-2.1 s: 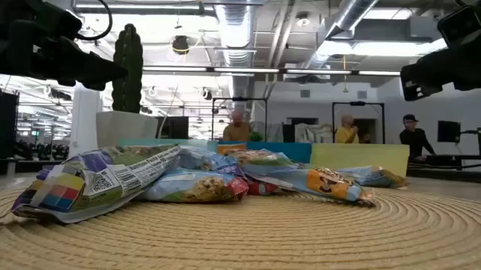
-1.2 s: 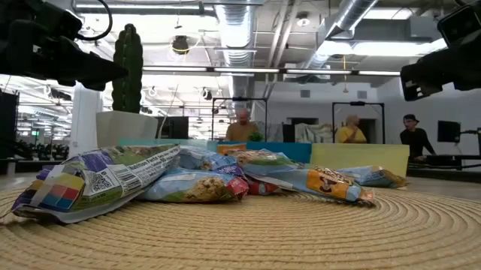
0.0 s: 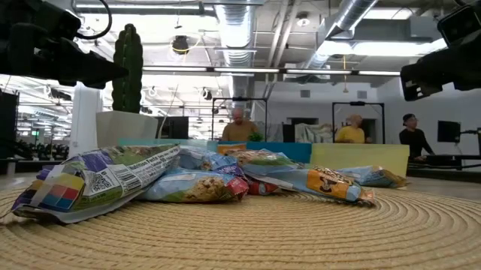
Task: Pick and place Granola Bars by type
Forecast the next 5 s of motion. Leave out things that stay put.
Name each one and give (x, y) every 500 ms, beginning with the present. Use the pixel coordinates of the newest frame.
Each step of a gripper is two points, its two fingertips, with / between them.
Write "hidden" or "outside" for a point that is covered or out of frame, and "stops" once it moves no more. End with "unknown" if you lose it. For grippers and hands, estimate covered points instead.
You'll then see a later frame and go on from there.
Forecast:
robot's left gripper: (128, 75)/(121, 72) (128, 76)/(121, 71) (130, 81)/(123, 77) (151, 71)/(145, 69) (189, 67)/(183, 67) (215, 81)/(214, 82) (215, 93)/(217, 93) (211, 152)/(218, 151) (213, 152)/(222, 150) (211, 152)/(224, 149) (222, 171)/(238, 168)

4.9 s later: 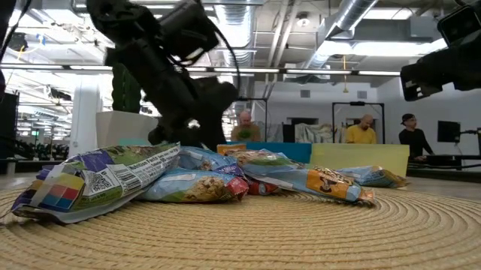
robot's left gripper: (214, 166)/(231, 162) (225, 176)/(241, 175) (224, 179)/(231, 179) (230, 176)/(233, 176) (240, 152)/(243, 151) (236, 155)/(242, 154) (224, 161)/(237, 161) (218, 165)/(228, 165) (225, 181)/(237, 182) (227, 182)/(231, 182) (229, 180)/(232, 181)

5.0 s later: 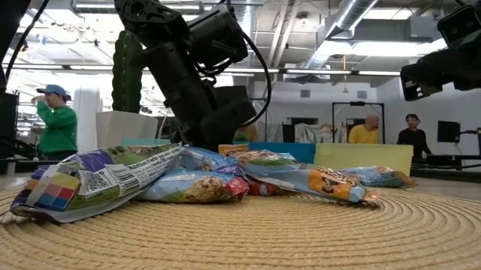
granola bar with red wrapper ends: hidden (251, 132) (255, 111) (262, 77) (234, 80) (198, 92) (177, 106) (166, 121) (155, 135) hidden hidden
robot's left gripper: (229, 180)/(232, 181) (241, 154)/(244, 154) (258, 99)/(262, 97) (261, 74)/(265, 72) (241, 94)/(244, 93) (193, 102)/(196, 102) (172, 104)/(176, 105) (158, 127)/(162, 127) (151, 145)/(155, 145) (149, 144)/(157, 145) (157, 143)/(167, 143)

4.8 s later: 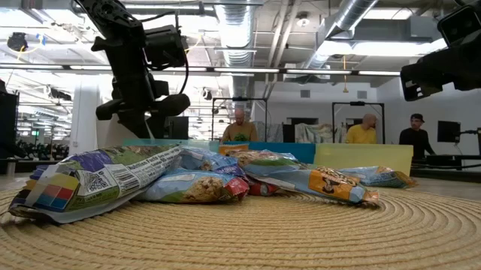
blue and red granola bar: hidden hidden hidden hidden hidden hidden hidden hidden hidden (215, 146) (240, 93)
robot's left gripper: (150, 145)/(160, 145) (184, 132)/(191, 131) (215, 106)/(215, 105) (214, 89)/(209, 90) (178, 133)/(170, 135) (169, 160)/(159, 163) (158, 176)/(147, 179) (157, 176)/(152, 178) (157, 175)/(155, 176) (196, 150)/(195, 151) (249, 86)/(249, 86)

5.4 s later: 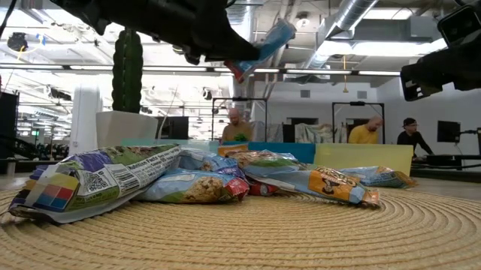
blue and red granola bar: (260, 50) (229, 73) (203, 94) (179, 124) (172, 135) (171, 140) hidden hidden hidden hidden hidden
robot's left gripper: (257, 56)/(257, 56) (227, 78)/(228, 78) (203, 97)/(203, 97) (174, 130)/(174, 130) (173, 132)/(173, 132) (168, 149)/(169, 149) (173, 154)/(177, 154) (177, 151)/(185, 151) (209, 122)/(214, 123) (222, 97)/(223, 96) (184, 73)/(173, 68)

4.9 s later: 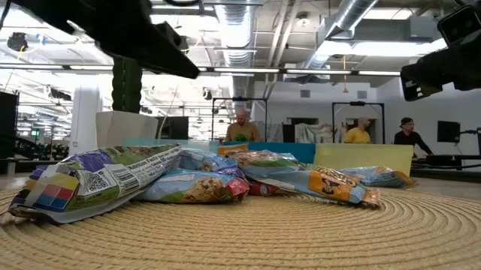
purple and green granola bar: (96, 182) (96, 182) (96, 182) (96, 182) (96, 182) (96, 182) (96, 182) (98, 183) (99, 182) (116, 171) (173, 133)
robot's left gripper: (198, 74)/(191, 70) (147, 66)/(130, 54) (150, 73)/(141, 57) (143, 77)/(146, 57) (127, 116)/(136, 106) (129, 121)/(138, 115) (118, 139)/(135, 133) (115, 172)/(132, 169) (122, 181)/(128, 180) (130, 179)/(130, 179) (231, 101)/(231, 100)

